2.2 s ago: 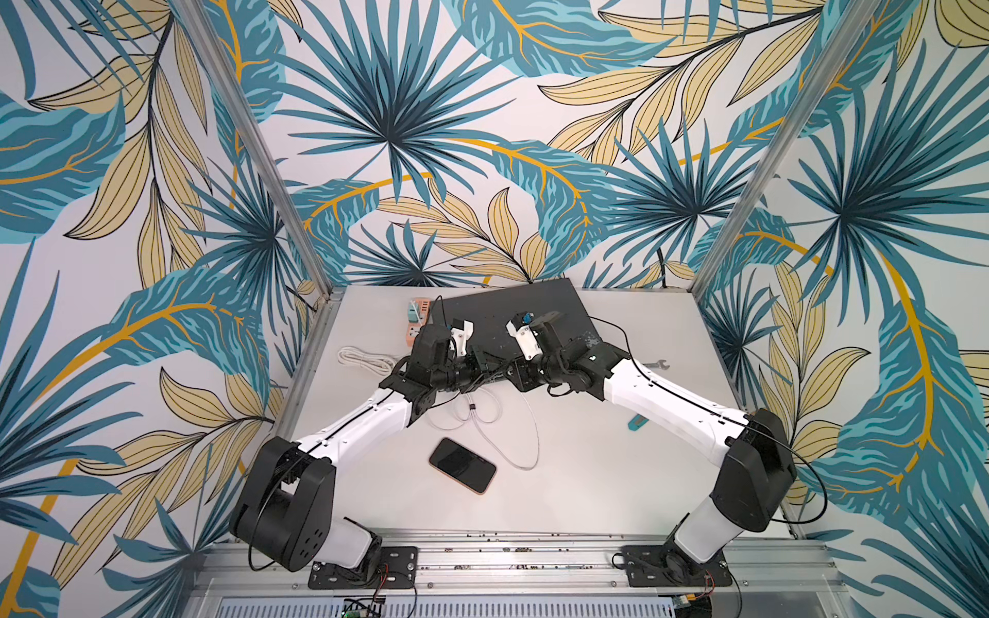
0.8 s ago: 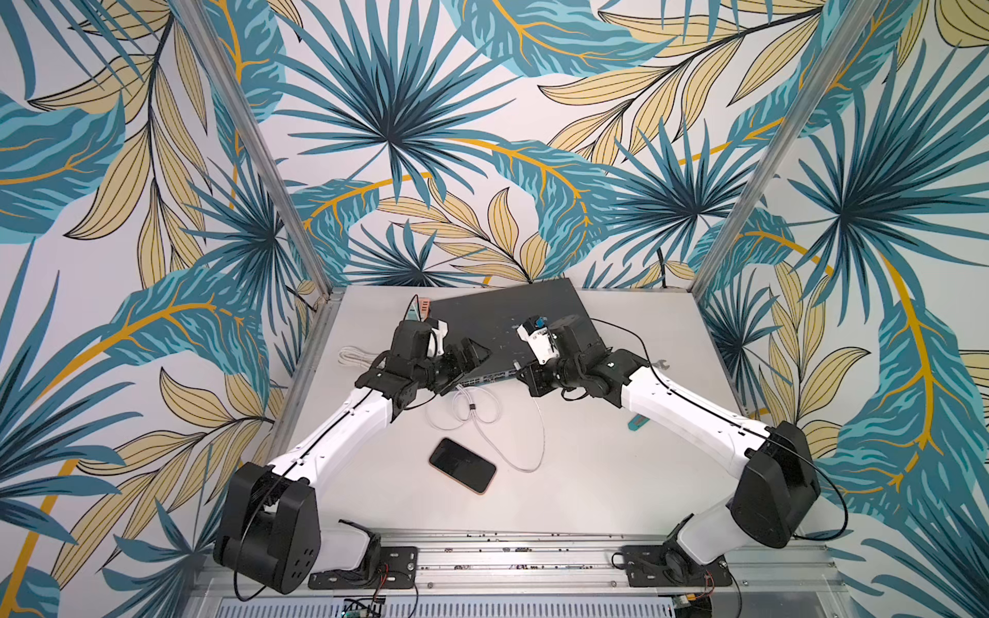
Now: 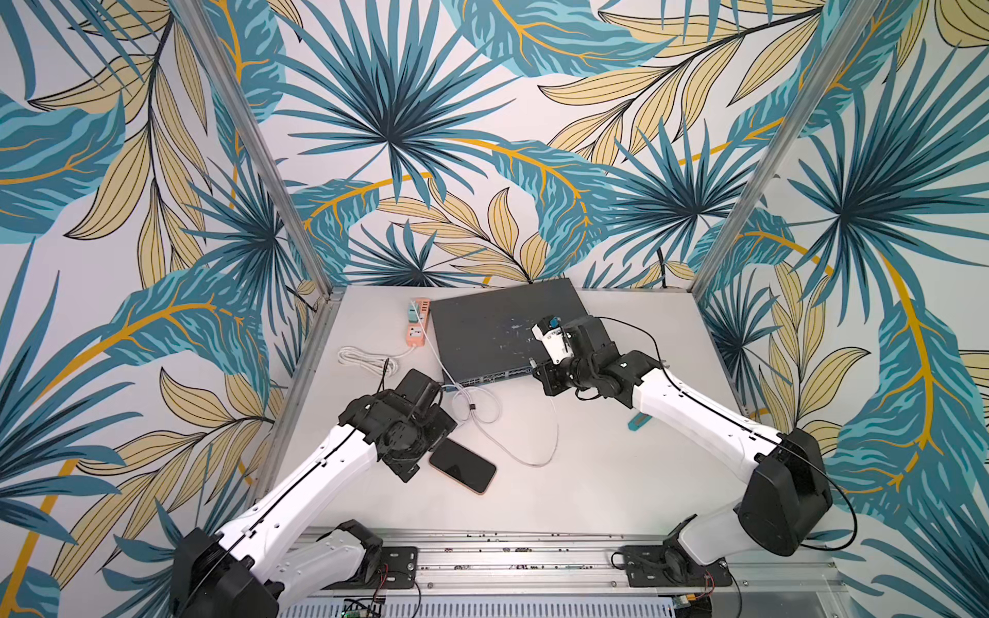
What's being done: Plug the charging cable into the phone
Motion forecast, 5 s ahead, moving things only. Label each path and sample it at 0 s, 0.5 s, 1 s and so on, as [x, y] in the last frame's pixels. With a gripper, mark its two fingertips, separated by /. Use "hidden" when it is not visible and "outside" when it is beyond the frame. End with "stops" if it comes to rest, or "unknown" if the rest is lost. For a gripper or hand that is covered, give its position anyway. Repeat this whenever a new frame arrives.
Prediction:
robot's left gripper: [419, 466]/[450, 431] [442, 468]/[467, 431] [445, 478]/[470, 442] [448, 482]/[471, 446] [446, 479]/[467, 444] [440, 478]/[462, 445] [441, 476]/[460, 449] [436, 467]/[455, 440] [426, 455]/[446, 428] [425, 462]/[446, 436] [423, 466]/[449, 436]

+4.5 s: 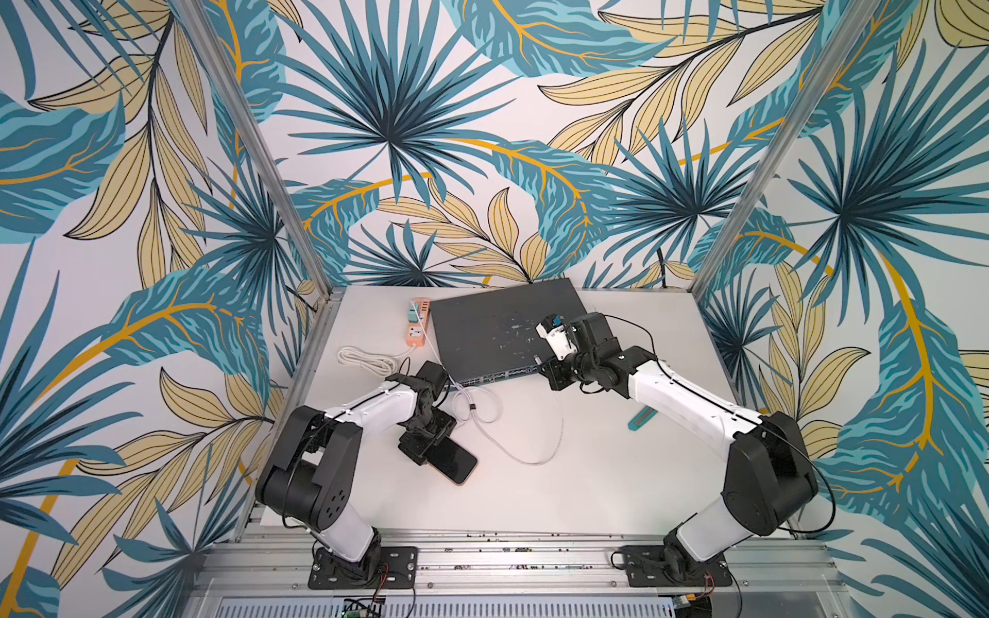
black smartphone: [447, 457] [447, 457] [447, 458] [446, 454] [441, 438] [431, 408] [430, 396] stops
white charging cable: [491, 416] [492, 417] [493, 417] [493, 416] [490, 416] [482, 419] [479, 425] [476, 430] stops
robot's left gripper: [425, 462]/[446, 436] [423, 466]/[449, 436] [429, 466]/[449, 442] [428, 464]/[448, 439] [430, 444]/[449, 418] [417, 418]/[432, 390] [416, 406]/[430, 378] stops
robot's right gripper: [539, 370]/[541, 369] [540, 375]/[542, 374] [543, 376]/[545, 375] [544, 376]/[546, 375] [536, 366]/[538, 365] [512, 375]/[514, 373] [499, 394]/[500, 391] [483, 410]/[484, 408] [477, 412]/[478, 410] [472, 415]/[472, 413] [470, 416]/[471, 413]

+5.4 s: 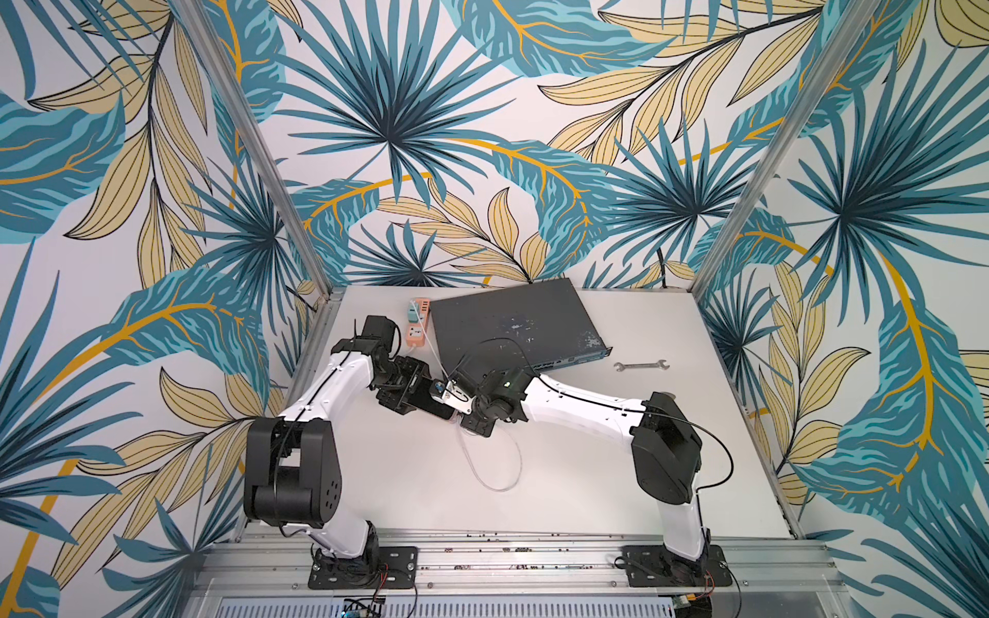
robot's left gripper: [415, 407]/[429, 378] [414, 408]/[428, 380] [416, 407]/[430, 378] [416, 406]/[430, 378] [415, 405]/[428, 377] [416, 404]/[428, 375] [420, 403]/[429, 374] [421, 401]/[430, 372] [418, 389]/[430, 361] [424, 389]/[435, 361] [427, 386]/[437, 357]
robot's right gripper: [470, 416]/[471, 413] [470, 415]/[471, 413] [469, 415]/[470, 413] [468, 415]/[469, 412] [466, 414]/[467, 411] [467, 409]/[468, 406] [468, 404]/[470, 402] [469, 403]/[471, 400] [467, 398]/[468, 396] [470, 394]/[472, 392] [471, 390]/[472, 387]

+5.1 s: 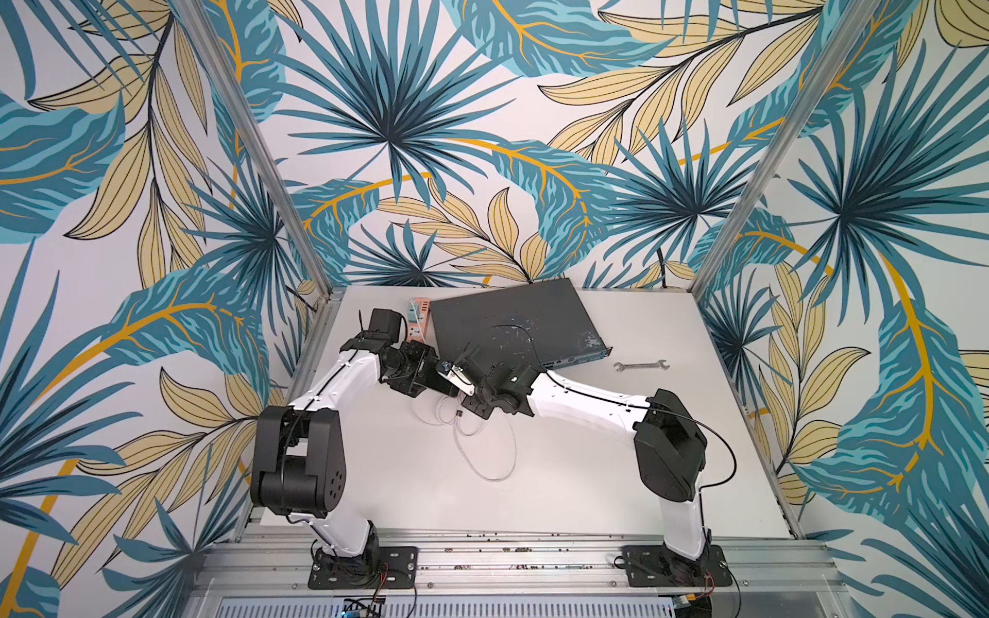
black smartphone: [436, 380] [439, 384] [443, 388] [458, 391] [517, 391] [553, 394] [557, 402] [562, 409] stops
white charging cable: [470, 425] [470, 428] [470, 431] [471, 435] [477, 439] [481, 443] stops
robot's left gripper: [427, 386]/[438, 358] [427, 380]/[441, 354] [434, 393]/[447, 366] [438, 393]/[458, 368] [509, 364]/[536, 352] [536, 390]/[563, 383] [548, 403]/[575, 396] [539, 400]/[575, 391] [471, 351]/[513, 347] [365, 379]/[406, 369] [360, 380]/[399, 377]
robot's right gripper: [471, 391]/[472, 388] [469, 389]/[471, 386] [453, 384]/[478, 352] [514, 319]/[548, 303] [561, 349]/[595, 346] [590, 357]/[626, 360] [599, 361]/[635, 366] [606, 362]/[641, 370] [635, 342]/[667, 356] [651, 373]/[689, 382] [651, 370]/[690, 376]

